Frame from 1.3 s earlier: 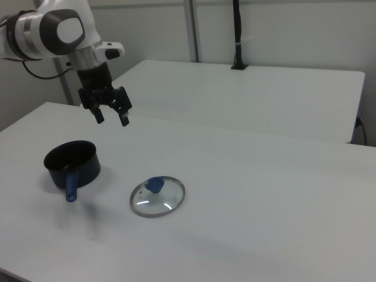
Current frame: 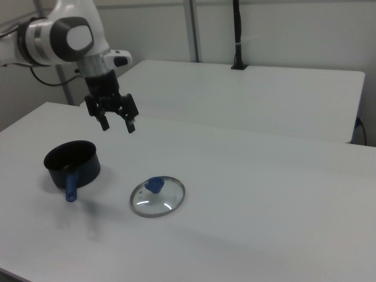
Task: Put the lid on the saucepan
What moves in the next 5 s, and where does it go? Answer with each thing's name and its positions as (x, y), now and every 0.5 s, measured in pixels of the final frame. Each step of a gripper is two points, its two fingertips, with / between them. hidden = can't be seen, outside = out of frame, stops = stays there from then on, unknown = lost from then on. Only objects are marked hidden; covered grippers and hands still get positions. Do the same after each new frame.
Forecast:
glass lid with blue knob: (157, 196) (157, 196) (157, 196) (157, 196) (158, 195) (146, 188) (114, 172) (83, 156) (70, 150) stops
gripper: (132, 132)/(108, 130) (149, 155)/(126, 153) (160, 175)/(136, 173) (167, 186)/(145, 184) (167, 190)/(151, 189) (162, 186)/(148, 184) (124, 153)/(111, 151) (81, 147)/(68, 146) (72, 148)/(59, 146) (73, 148)/(60, 146) (75, 146)/(61, 144)

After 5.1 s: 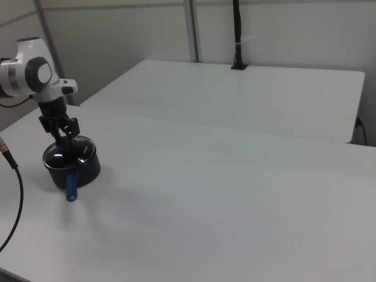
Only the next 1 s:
gripper: (75, 146)/(61, 144) (81, 136)/(61, 133) (117, 121)/(94, 119)

